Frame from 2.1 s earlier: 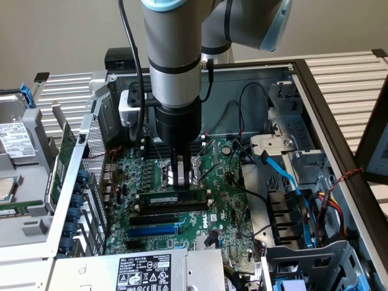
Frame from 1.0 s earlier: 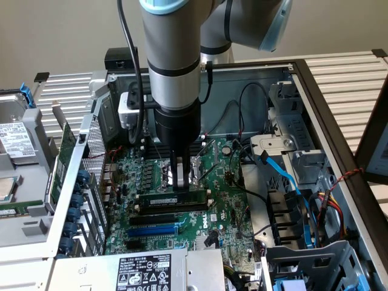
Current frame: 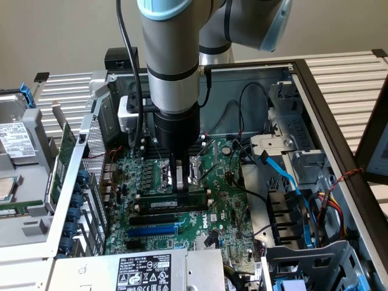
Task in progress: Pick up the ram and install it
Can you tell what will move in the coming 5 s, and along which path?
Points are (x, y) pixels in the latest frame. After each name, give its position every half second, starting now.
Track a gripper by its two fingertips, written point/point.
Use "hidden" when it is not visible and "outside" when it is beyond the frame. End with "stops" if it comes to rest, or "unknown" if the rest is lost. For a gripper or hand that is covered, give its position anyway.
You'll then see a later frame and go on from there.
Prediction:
black two-finger gripper: (181, 196)/(181, 193) (178, 198)/(178, 195) (178, 197)/(177, 194) (178, 196)/(177, 193) (177, 196)/(177, 193) (176, 196)/(176, 193) (176, 195)/(176, 192) (175, 195)/(175, 192) stops

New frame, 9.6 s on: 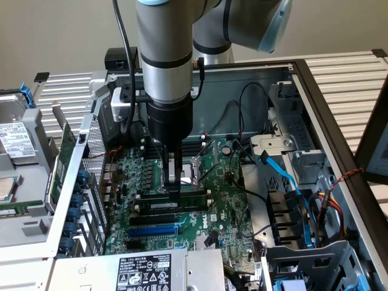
black two-finger gripper: (174, 199)/(174, 196) (174, 200)/(174, 197) (174, 199)/(174, 196) (174, 194)/(173, 192) (173, 188)/(173, 186) stops

